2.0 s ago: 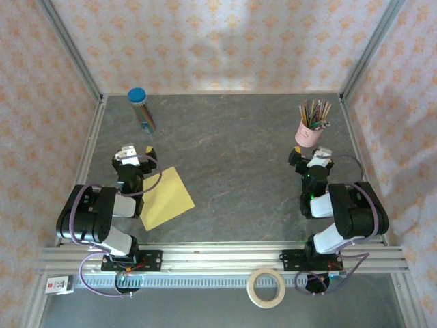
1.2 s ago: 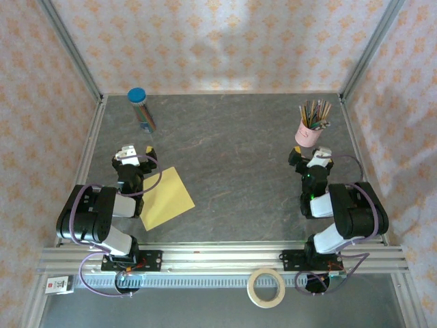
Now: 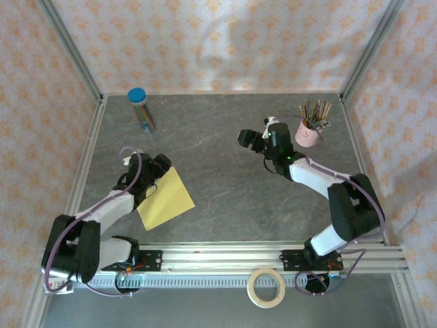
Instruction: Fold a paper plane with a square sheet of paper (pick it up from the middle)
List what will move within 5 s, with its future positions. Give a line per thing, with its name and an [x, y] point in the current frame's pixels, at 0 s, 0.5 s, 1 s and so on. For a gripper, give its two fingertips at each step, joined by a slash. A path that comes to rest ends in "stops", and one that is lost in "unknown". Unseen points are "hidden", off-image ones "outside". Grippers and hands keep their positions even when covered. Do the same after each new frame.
yellow square sheet of paper: [161, 197] [177, 189] [206, 173] [212, 172] [212, 172] [212, 169] stops
robot's left gripper: [154, 171]/[165, 160] [170, 176]/[181, 165] [212, 156]/[224, 148] [207, 148]/[224, 140] [196, 158]/[216, 150] [194, 164]/[215, 159] [201, 160]/[222, 160] stops
robot's right gripper: [241, 135]/[257, 139] [234, 135]/[251, 140] [235, 136]/[254, 142] [241, 149]/[248, 153] [229, 161]/[233, 163] [229, 162]/[232, 165] [241, 142]/[251, 152] [253, 145]/[266, 157] stops

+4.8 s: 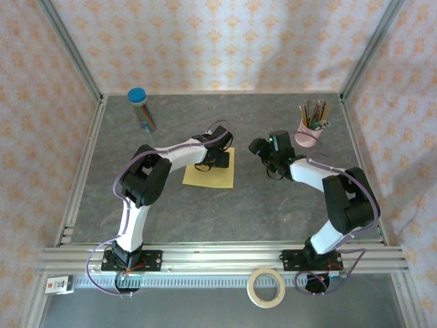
yellow square sheet of paper: [210, 167] [210, 168] [210, 168] [208, 169] [209, 165] [220, 163] [222, 169] stops
robot's left gripper: [204, 161]/[222, 162] [199, 160]/[221, 160] [198, 167]/[220, 169] [201, 167]/[218, 169] [203, 167]/[211, 167] [221, 160]/[225, 158] [216, 173]/[220, 171] [215, 172]/[219, 171] [206, 169]/[217, 165] [204, 171]/[217, 168] [203, 172]/[212, 169]
robot's right gripper: [253, 147]/[266, 159] [252, 146]/[266, 159] [252, 145]/[267, 157] [252, 145]/[267, 157] [251, 143]/[266, 155] [244, 139]/[255, 147] [230, 158]/[232, 159] [228, 167]/[229, 167] [228, 165]/[229, 166] [227, 165]/[229, 166] [229, 156]/[231, 157]

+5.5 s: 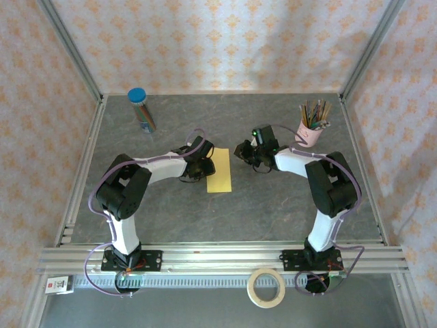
robot's right gripper: [235, 153]/[238, 155] [235, 153]/[238, 154] [235, 153]/[237, 154] [235, 154]/[237, 155] [233, 154]/[235, 155] [231, 155]/[233, 157] [226, 164]/[227, 165] [225, 167]/[227, 168] [225, 166]/[227, 167] [230, 152]/[233, 154] [233, 155]/[236, 156]

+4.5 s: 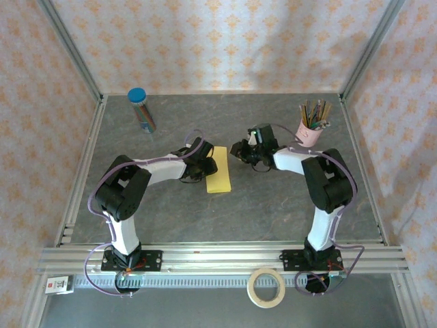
robot's left gripper: [204, 172]/[213, 169] [204, 172]/[211, 169] [204, 173]/[211, 170] [204, 173]/[212, 171] [203, 173]/[212, 171] [203, 174]/[212, 171] [203, 174]/[212, 171] [204, 172]/[212, 170] [205, 155]/[212, 153] [216, 163]/[216, 163] [218, 167]/[218, 167]
robot's right gripper: [230, 152]/[233, 154] [233, 155]/[236, 156] [233, 152]/[236, 154] [232, 153]/[235, 155] [228, 156]/[231, 157] [223, 160]/[226, 162] [221, 164]/[224, 165] [223, 166]/[225, 167] [225, 169]/[226, 169] stops

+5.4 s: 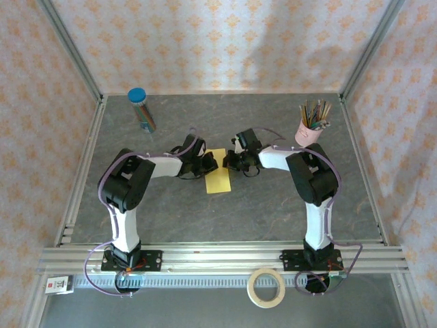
robot's left gripper: [216, 167]/[216, 167] [198, 169]/[198, 169] [217, 160]/[218, 160] [204, 160]/[204, 160] [216, 152]/[216, 152] [201, 150]/[201, 150] [207, 139]/[207, 139] [209, 151]/[209, 151] [200, 147]/[200, 147] [214, 147]/[214, 147] [212, 166]/[212, 166]

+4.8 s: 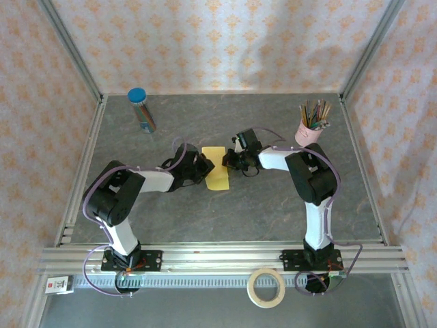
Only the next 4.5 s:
robot's left gripper: [213, 166]/[213, 166] [209, 172]/[209, 172] [201, 174]/[201, 174] [209, 167]/[209, 167] [199, 171]/[199, 171] [210, 172]/[210, 172] [205, 181]/[205, 181] [211, 175]/[211, 175] [206, 184]/[207, 184] [198, 177]/[198, 176]

